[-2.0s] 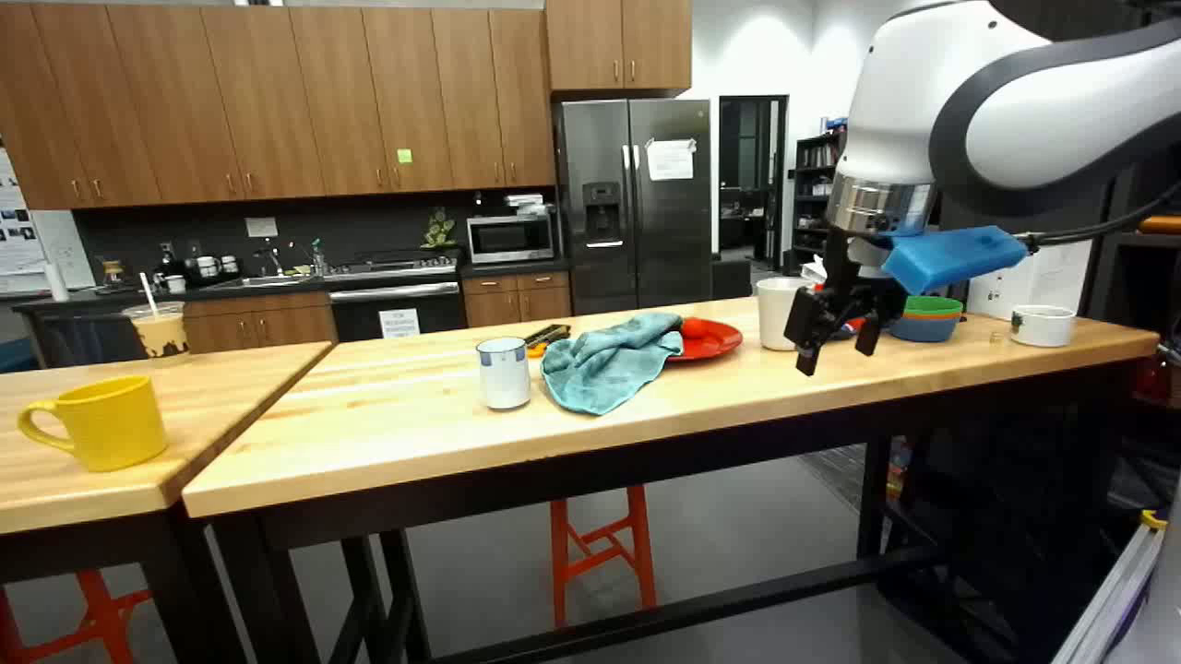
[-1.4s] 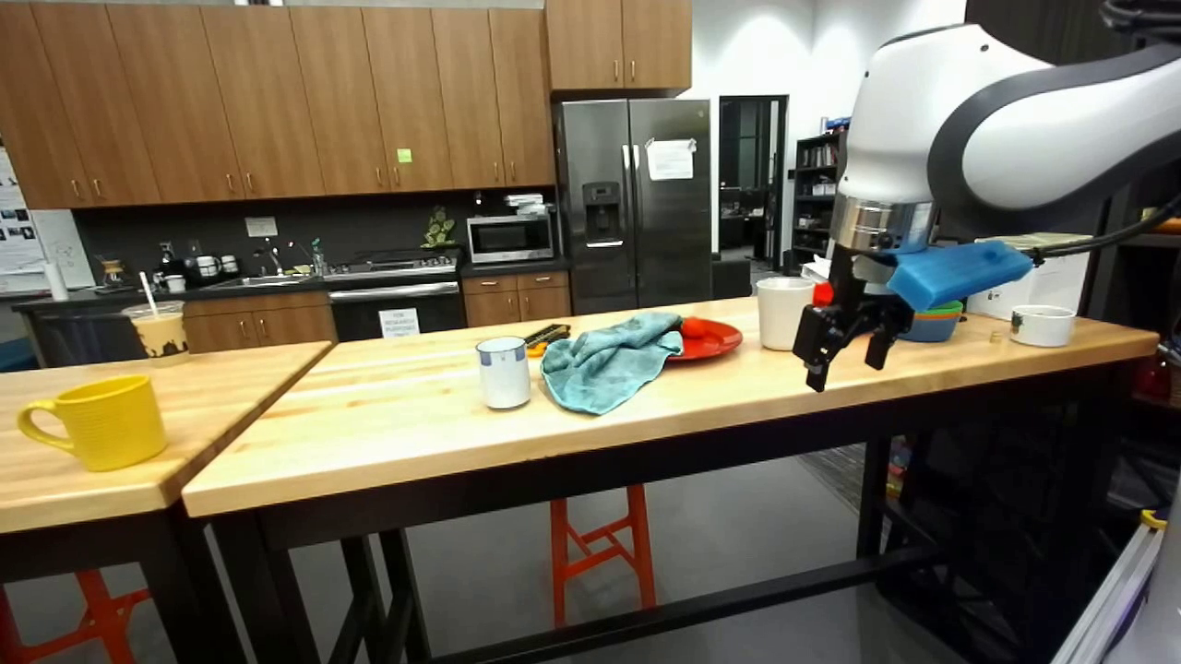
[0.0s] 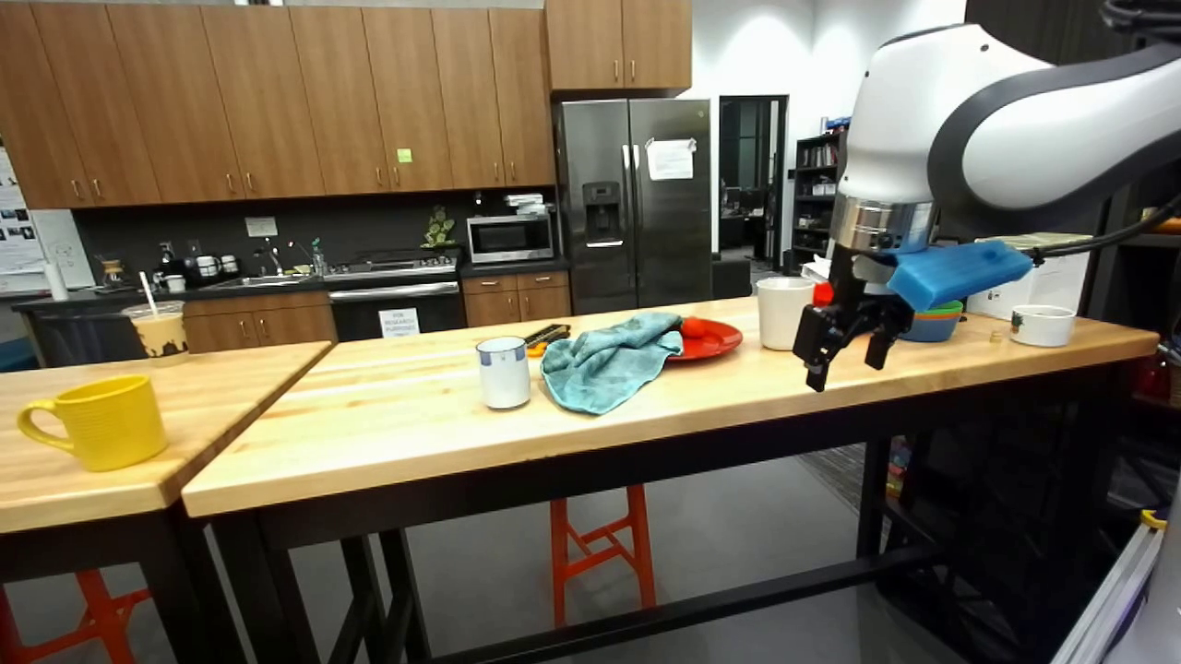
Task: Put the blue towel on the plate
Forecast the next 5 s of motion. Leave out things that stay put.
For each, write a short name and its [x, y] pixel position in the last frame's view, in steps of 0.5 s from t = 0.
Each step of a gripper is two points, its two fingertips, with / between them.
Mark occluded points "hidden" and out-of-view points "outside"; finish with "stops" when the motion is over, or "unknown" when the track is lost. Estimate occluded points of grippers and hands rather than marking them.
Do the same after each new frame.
gripper: [869, 368]/[815, 387] [869, 368]/[815, 387] [869, 368]/[815, 387] [861, 360]/[808, 379] [816, 339]/[768, 359] [768, 336]/[728, 357] [716, 306]/[683, 326] [673, 331]/[646, 354] [644, 354]/[623, 382] [626, 358]/[606, 388] [627, 360]/[607, 390]

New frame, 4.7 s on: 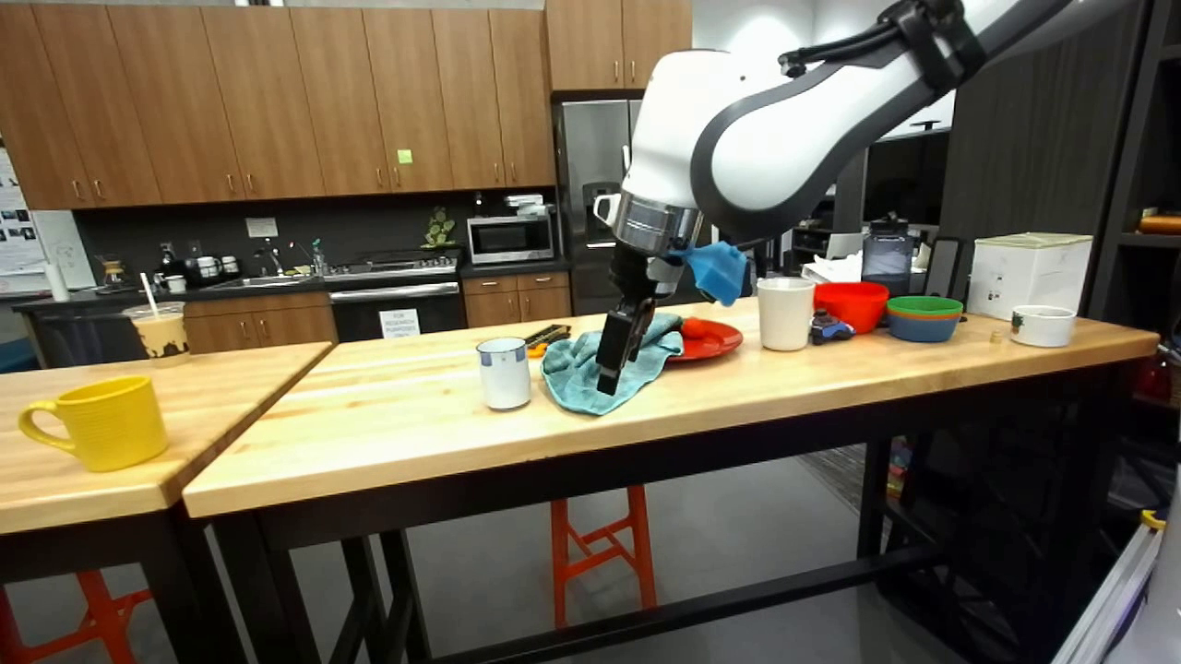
gripper: [627, 360]/[607, 390] [627, 360]/[607, 390] [618, 348]/[601, 380] [613, 352]/[599, 386] [617, 370]/[607, 412] [618, 372]/[607, 416] [613, 383]/[596, 428] [605, 369]/[589, 414] [601, 357]/[585, 402] [601, 363]/[584, 409] [601, 368]/[583, 414]

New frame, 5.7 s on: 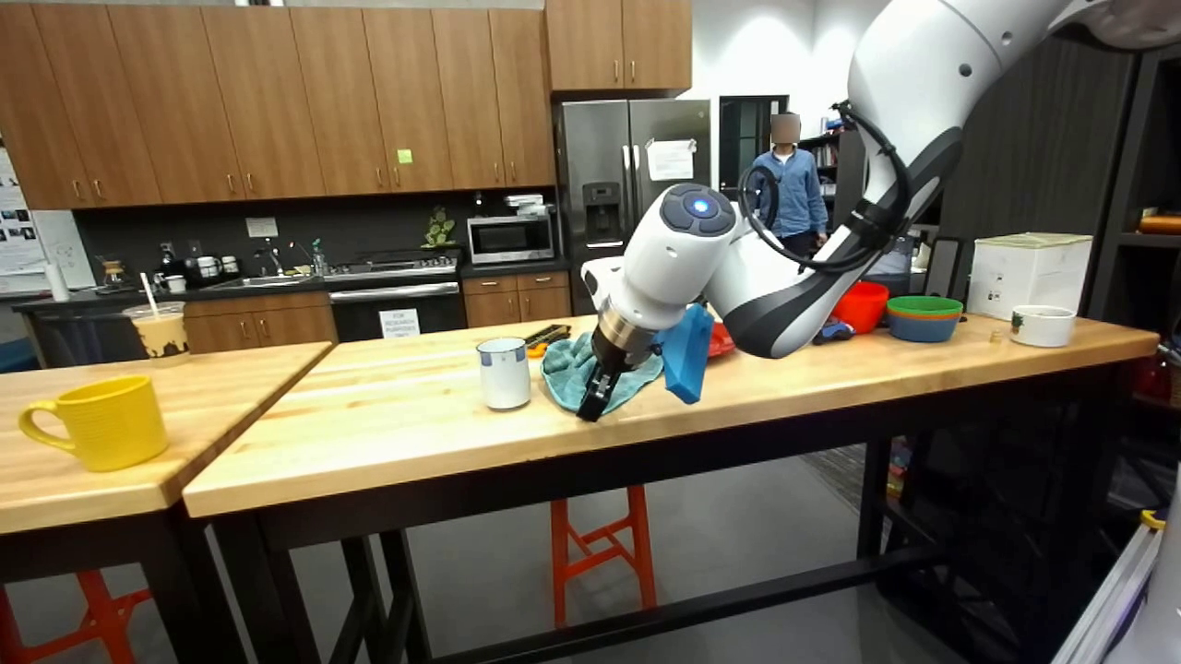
blue towel: [607, 361] [607, 361] [607, 361] [607, 358] [614, 352] [637, 338] stops
gripper: [597, 375]/[582, 414] [588, 400]/[584, 411] [590, 406]/[590, 407] [608, 377]/[607, 378] [650, 342]/[650, 343] [689, 296]/[689, 297] [704, 260]/[704, 261] [695, 271]/[694, 272] [691, 306]/[690, 307] [689, 308]/[684, 318] [671, 243]/[656, 273]

